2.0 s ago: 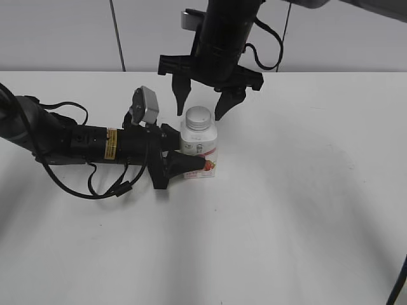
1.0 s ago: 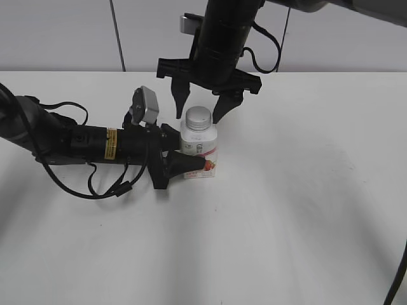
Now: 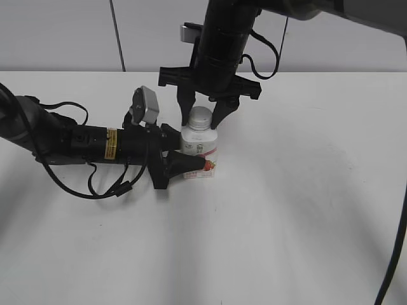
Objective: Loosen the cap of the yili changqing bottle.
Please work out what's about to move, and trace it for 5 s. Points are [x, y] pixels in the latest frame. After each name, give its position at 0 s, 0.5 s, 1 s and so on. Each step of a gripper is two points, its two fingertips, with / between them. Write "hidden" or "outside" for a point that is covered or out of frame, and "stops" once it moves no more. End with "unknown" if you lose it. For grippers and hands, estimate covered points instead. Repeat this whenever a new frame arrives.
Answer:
white bottle cap: [200, 117] [199, 117] [198, 117] [198, 118] [196, 112] [197, 97] [217, 89] [260, 94] [308, 112] [359, 146] [377, 162]
robot's right gripper: [183, 124]/[207, 128] [184, 128]/[206, 124] [191, 133]/[200, 119] [194, 133]/[199, 117] [193, 125]/[198, 109] [194, 120]/[199, 104] [205, 92]/[219, 78] [237, 92]/[256, 86] [289, 119]/[309, 117] [350, 163]/[372, 164] [362, 173]/[385, 174]

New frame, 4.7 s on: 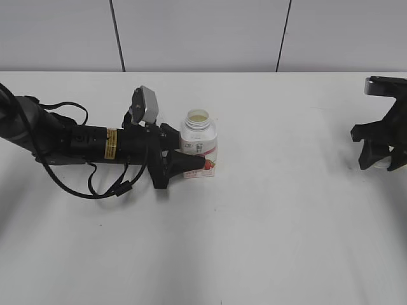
white bottle cap: [379, 159] [376, 165] [375, 171] [376, 172] [373, 177] stops
robot's left gripper: [204, 149]/[208, 163] [204, 149]/[208, 163] [204, 149]/[208, 163] [204, 149]/[208, 163] [204, 149]/[208, 163] [204, 149]/[208, 163] [204, 148]/[208, 163] [207, 140]/[213, 162] [207, 121]/[213, 143] [185, 74]/[198, 94] [127, 39]/[151, 58]
robot's right gripper: [362, 168]/[385, 169] [361, 174]/[383, 175] [360, 181]/[382, 181] [363, 181]/[384, 181] [361, 181]/[386, 182] [364, 181]/[392, 183] [370, 164]/[400, 167] [371, 165]/[401, 167] [374, 150]/[404, 154] [380, 139]/outside [385, 129]/outside

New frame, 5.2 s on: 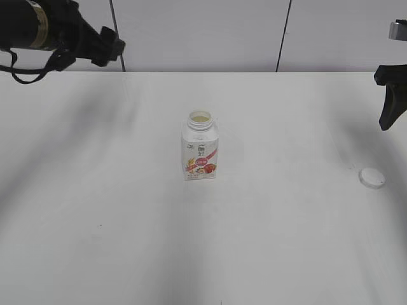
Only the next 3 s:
robot's left gripper: [96, 31]/[126, 46] [36, 69]/[73, 73] [28, 84]/[69, 86] [21, 107]/[65, 108] outside outside outside
robot's right gripper: [385, 129]/outside [384, 129]/outside [389, 120]/outside [406, 94]/outside outside outside outside

